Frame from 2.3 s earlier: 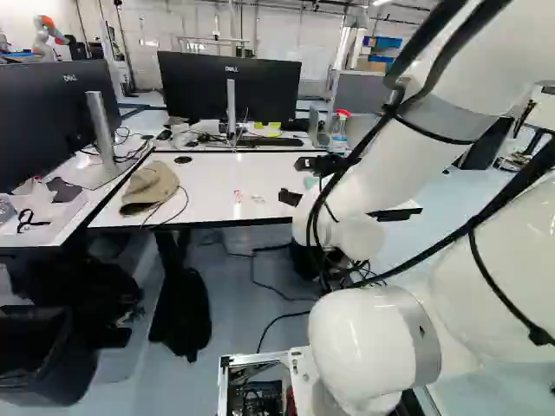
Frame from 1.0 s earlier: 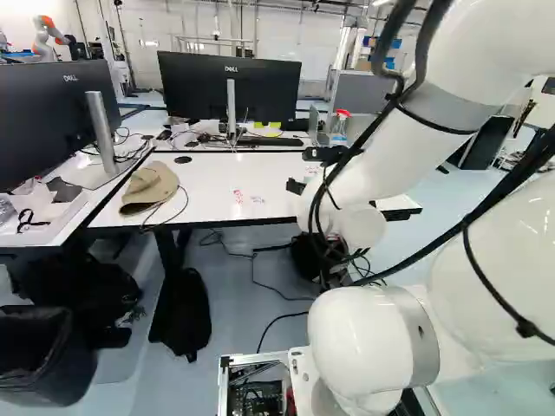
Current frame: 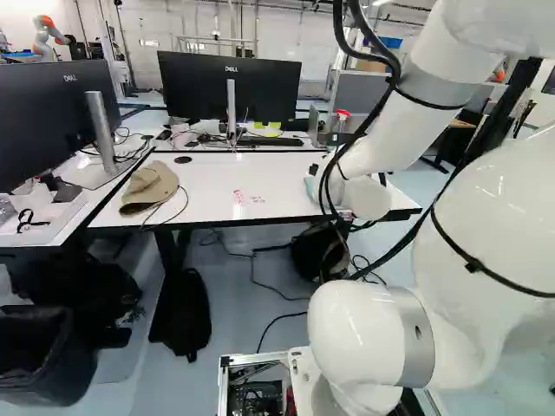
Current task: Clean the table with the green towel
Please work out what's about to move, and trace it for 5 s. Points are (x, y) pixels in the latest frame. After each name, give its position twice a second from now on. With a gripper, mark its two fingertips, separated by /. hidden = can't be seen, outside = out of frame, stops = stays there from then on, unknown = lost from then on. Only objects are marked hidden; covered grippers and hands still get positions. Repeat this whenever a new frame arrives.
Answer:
green towel: (336, 193) (336, 193) (336, 193) (336, 193) (336, 193) (335, 193) (334, 191) (334, 190) (334, 187) (331, 183) (322, 177)
robot's right gripper: (316, 167)/(352, 171) (323, 163)/(358, 168) (323, 172)/(357, 176) (324, 181)/(358, 186) (326, 190)/(359, 195) (328, 191)/(359, 196) (338, 193)/(346, 195) (340, 190)/(346, 191) (342, 182)/(348, 183) (341, 174)/(346, 174) (331, 168)/(337, 169)

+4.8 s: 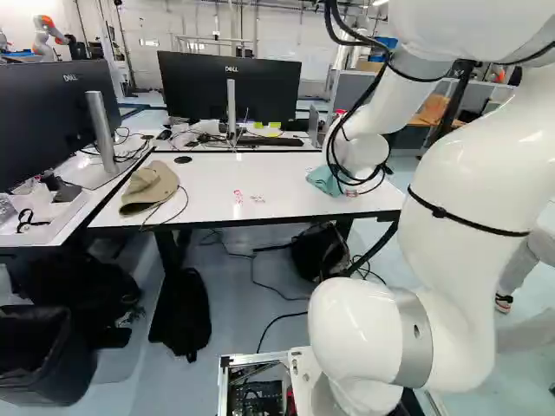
green towel: (326, 179) (316, 174) (308, 170) (305, 167) (305, 167) (306, 170) (308, 172) (309, 172) (310, 172) (312, 171) (315, 170)
robot's right gripper: (336, 170)/(341, 171) (325, 165)/(330, 166) (316, 160)/(321, 161) (314, 158)/(319, 158) (314, 159)/(318, 160) (313, 165)/(318, 165) (313, 170)/(318, 171) (313, 176)/(318, 176) (315, 176)/(319, 177) (320, 172)/(325, 173) (321, 168)/(325, 168)

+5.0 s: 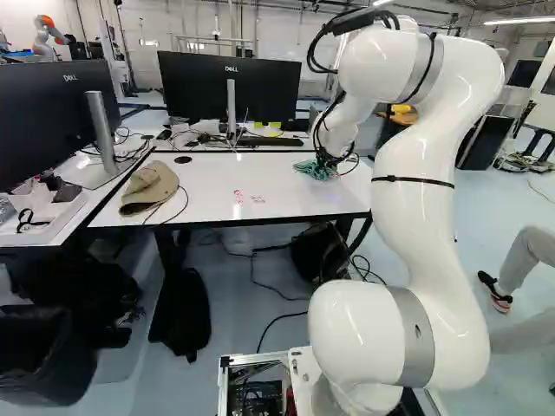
green towel: (315, 170) (312, 171) (309, 172) (306, 173) (312, 172) (312, 170) (306, 168) (297, 167) (293, 169) (298, 172) (306, 174)
robot's right gripper: (321, 168)/(325, 168) (312, 166)/(316, 167) (308, 170)/(312, 170) (313, 174)/(317, 174) (321, 172)/(326, 173) (319, 168)/(323, 168) (311, 164)/(315, 164) (301, 164)/(305, 164) (297, 167)/(301, 167) (304, 171)/(308, 172) (315, 174)/(320, 175)

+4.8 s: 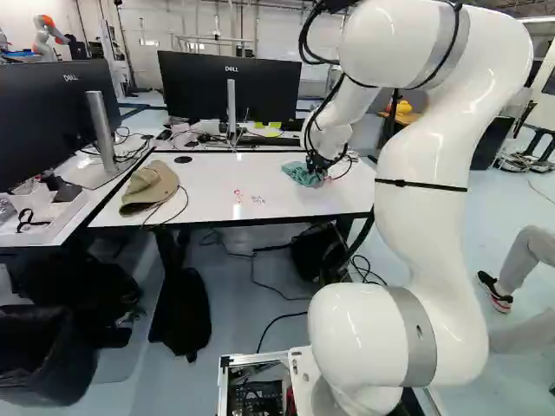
green towel: (304, 173) (310, 174) (312, 178) (314, 182) (315, 185) (313, 184) (304, 179) (293, 176) (282, 176) (271, 179) (259, 182)
robot's right gripper: (311, 173)/(315, 173) (316, 174)/(321, 174) (318, 172)/(323, 173) (320, 178)/(325, 178) (322, 183)/(328, 183) (321, 179)/(326, 179) (310, 167)/(315, 168) (298, 163)/(303, 164) (286, 164)/(291, 164) (274, 166)/(279, 166) (262, 169)/(267, 168)

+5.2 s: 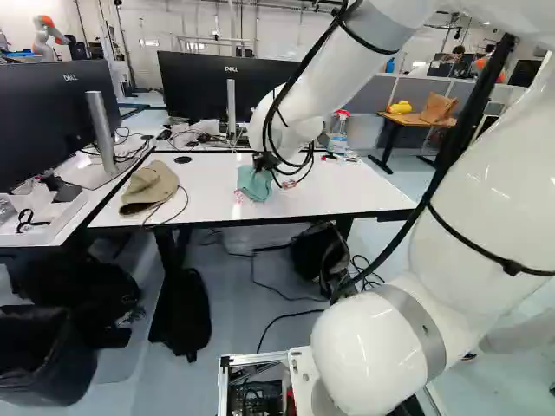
green towel: (255, 183) (249, 187) (250, 190) (248, 197) (250, 198) (251, 198) (252, 196) (252, 194) (252, 191) (241, 191) (230, 196)
robot's right gripper: (257, 170)/(262, 170) (250, 176)/(256, 175) (250, 178)/(256, 177) (250, 187)/(256, 186) (250, 195)/(256, 194) (251, 198)/(257, 197) (256, 201)/(261, 200) (264, 197)/(270, 196) (256, 191)/(262, 190) (243, 190)/(249, 189) (232, 194)/(237, 192)

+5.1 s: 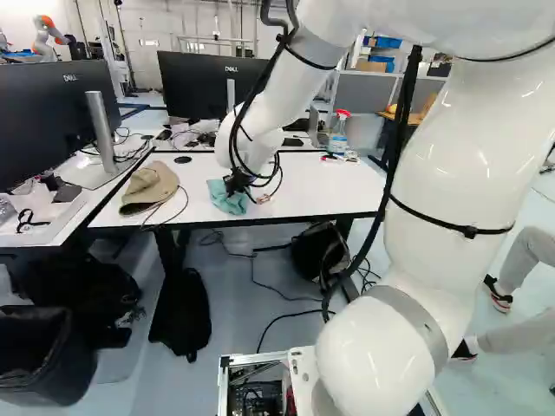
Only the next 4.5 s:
green towel: (228, 197) (230, 204) (237, 199) (244, 194) (234, 194) (225, 194) (223, 201) (232, 206) (235, 201) (237, 196)
robot's right gripper: (230, 195)/(236, 194) (233, 202)/(239, 201) (245, 200)/(251, 199) (247, 193)/(252, 192) (238, 188)/(244, 187) (228, 193)/(233, 191) (225, 200)/(230, 199) (235, 204)/(241, 202) (240, 196)/(246, 195) (240, 191)/(246, 190)

